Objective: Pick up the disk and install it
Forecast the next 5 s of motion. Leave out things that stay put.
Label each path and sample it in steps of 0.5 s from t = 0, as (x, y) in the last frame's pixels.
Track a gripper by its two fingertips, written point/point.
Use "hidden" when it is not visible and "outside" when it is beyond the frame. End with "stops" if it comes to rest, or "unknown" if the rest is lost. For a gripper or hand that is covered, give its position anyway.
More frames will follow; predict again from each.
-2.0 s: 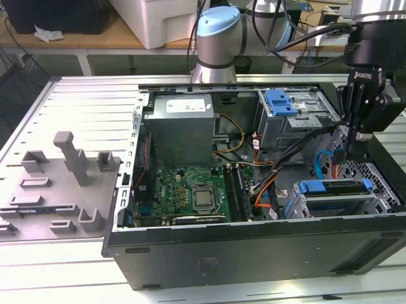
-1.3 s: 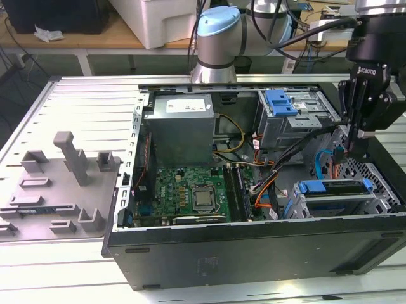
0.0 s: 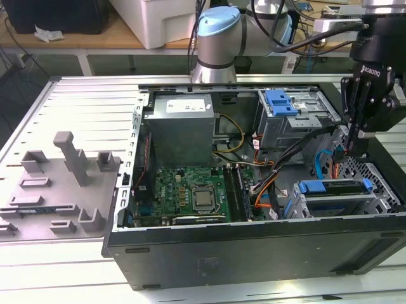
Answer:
black power connector with orange wires: (351, 156) (352, 159) (352, 161) (353, 163) stops
gripper: (355, 145)/(358, 148) (356, 149)/(359, 152) (356, 152)/(358, 155) (357, 155)/(359, 158) (358, 158)/(360, 161) (357, 159)/(360, 162) (358, 160)/(360, 163) (358, 161)/(361, 165) (358, 161)/(360, 164) (356, 157)/(358, 160) (356, 157)/(358, 161)

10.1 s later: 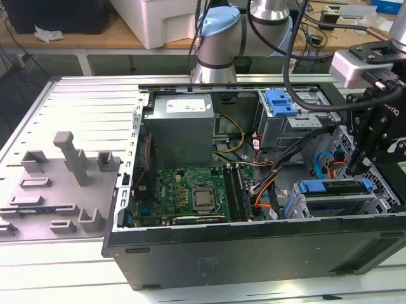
black power connector with orange wires: (353, 172) (353, 173) (352, 174) (351, 175) (351, 176) (350, 177) stops
gripper: (357, 164)/(359, 167) (356, 165)/(359, 168) (355, 166)/(358, 169) (355, 167)/(357, 170) (354, 168)/(357, 171) (353, 169)/(356, 172) (353, 170)/(356, 173) stops

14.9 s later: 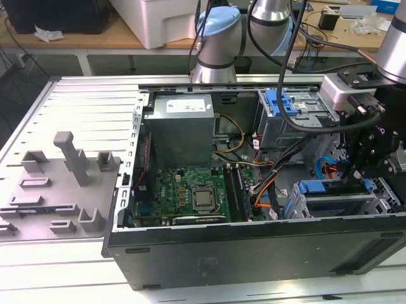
gripper: (349, 176)/(352, 179) (349, 176)/(352, 179) (349, 175)/(352, 180) (345, 170)/(356, 185) (345, 167)/(358, 186) (348, 165)/(361, 183) (351, 161)/(365, 179) (354, 158)/(369, 176) (357, 156)/(373, 174) stops

